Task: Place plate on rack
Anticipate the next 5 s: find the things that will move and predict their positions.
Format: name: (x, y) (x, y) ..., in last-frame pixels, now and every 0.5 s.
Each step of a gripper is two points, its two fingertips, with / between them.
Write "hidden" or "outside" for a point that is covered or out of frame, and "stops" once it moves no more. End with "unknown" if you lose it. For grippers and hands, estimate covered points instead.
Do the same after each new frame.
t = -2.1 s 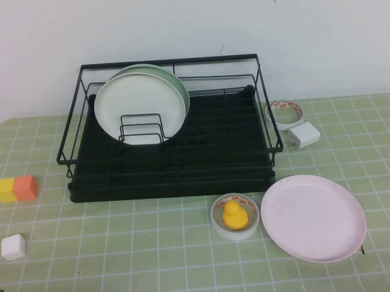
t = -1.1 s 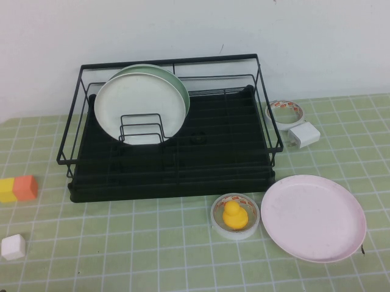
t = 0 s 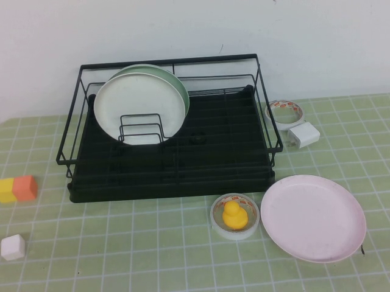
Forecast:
pink plate: (313, 218) (313, 218) (313, 218) (313, 218) (313, 218) (312, 219) (305, 224) (280, 216) (199, 222) (156, 226) (157, 200)
white tape roll: (235, 217) (235, 217) (235, 217) (235, 217) (235, 217) (234, 217) (227, 218) (219, 219) stops
yellow rubber duck: (235, 216) (235, 216) (235, 216) (235, 216) (235, 216) (234, 216) (232, 215) hidden (226, 215) stops
robot's left gripper: outside outside (5, 241)/(5, 241) (35, 261)/(35, 261) (36, 261)/(36, 261) (38, 260)/(38, 260) (42, 259)/(42, 259) (75, 237)/(76, 236) (91, 221)/(114, 204) (128, 221)/(133, 219) (126, 185)/(131, 190)
robot's right gripper: outside outside outside outside (386, 236)/outside (358, 225)/(373, 227) (343, 227)/(347, 227) (338, 206)/(338, 206) (235, 198)/(235, 198) (207, 190)/(207, 190) (213, 142)/(227, 121)

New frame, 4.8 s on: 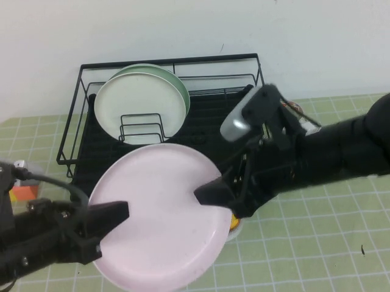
pink plate: (160, 218) (152, 175) (143, 131) (137, 99) (140, 109) (143, 119) stops
robot's left gripper: (129, 205)/(134, 208) (89, 98)/(96, 105) (117, 60)/(120, 67) (135, 68)/(138, 74) (141, 67)/(149, 90) (107, 10)/(115, 17) (78, 28)/(78, 28) (9, 159)/(10, 159) (30, 231)/(30, 231) (9, 251)/(9, 252) outside
robot's right gripper: (196, 195)/(209, 175) (295, 148)/(298, 141) (348, 203)/(349, 202) outside outside outside outside outside stops

